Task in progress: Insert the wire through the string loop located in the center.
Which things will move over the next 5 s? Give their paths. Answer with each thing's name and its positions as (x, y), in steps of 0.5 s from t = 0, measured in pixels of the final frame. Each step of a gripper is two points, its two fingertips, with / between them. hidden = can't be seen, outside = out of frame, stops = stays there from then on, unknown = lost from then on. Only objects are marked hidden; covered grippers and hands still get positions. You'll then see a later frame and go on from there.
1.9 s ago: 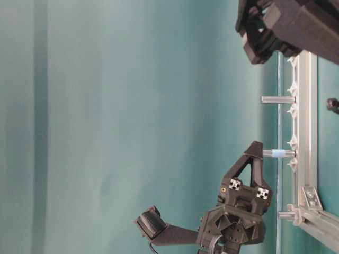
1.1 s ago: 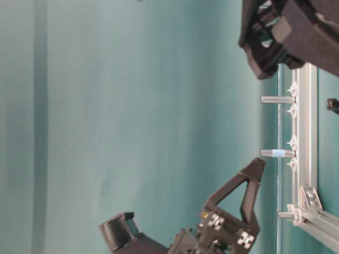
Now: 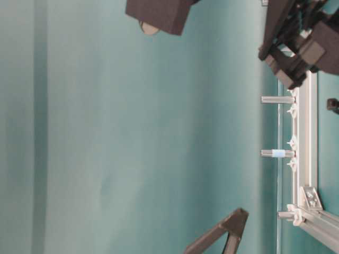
left gripper: (245, 211)/(242, 209) (248, 221)/(244, 218) (250, 227)/(245, 224) (251, 227)/(246, 224) (251, 227)/(246, 224) (251, 228)/(246, 224) (252, 228)/(246, 225) stops

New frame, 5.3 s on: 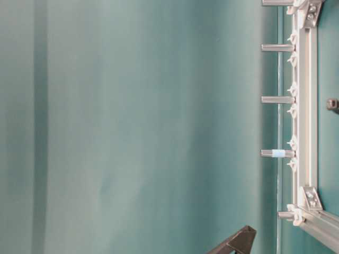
left gripper: (254, 229)/(248, 226) (254, 229)/(248, 226) (254, 229)/(248, 226) (254, 229)/(248, 226) (254, 229)/(248, 226) (254, 229)/(248, 226) (256, 231)/(250, 228) (259, 233)/(253, 229) (264, 243)/(259, 240) (271, 253)/(266, 252) (280, 244)/(272, 239)
right gripper: outside outside outside outside outside (338, 92)/(338, 90) (338, 98)/(338, 96) (338, 101)/(338, 99) stops

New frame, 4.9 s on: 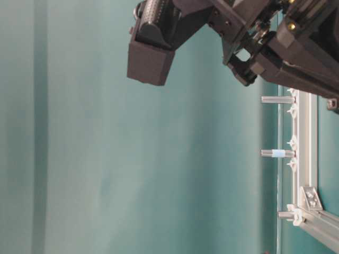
left gripper: (271, 253)/(266, 252) (316, 201)/(296, 188) (338, 177)/(338, 160) (338, 173)/(338, 159) (338, 155)/(338, 144) (338, 148)/(338, 139) (338, 141)/(338, 134) (338, 136)/(338, 132) (338, 134)/(338, 131) stops
right gripper: (338, 103)/(338, 101) (338, 103)/(338, 102) (338, 107)/(338, 107) (338, 108)/(338, 107) (338, 108)/(338, 107) (338, 108)/(338, 107) (338, 108)/(338, 107) (338, 103)/(338, 99) (338, 93)/(338, 84) (338, 86)/(338, 71) (338, 91)/(338, 71)

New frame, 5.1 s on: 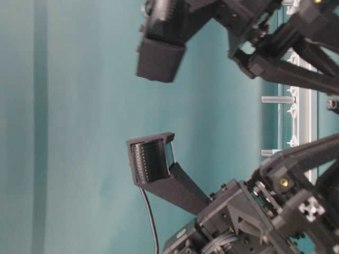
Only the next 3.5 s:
left gripper: (338, 133)/(338, 131) (338, 201)/(338, 195) outside outside outside outside outside outside
right gripper: (338, 92)/(338, 71) (331, 78)/(338, 58) (329, 74)/(338, 54) (332, 71)/(338, 50) (331, 73)/(338, 53) (328, 75)/(338, 56) stops

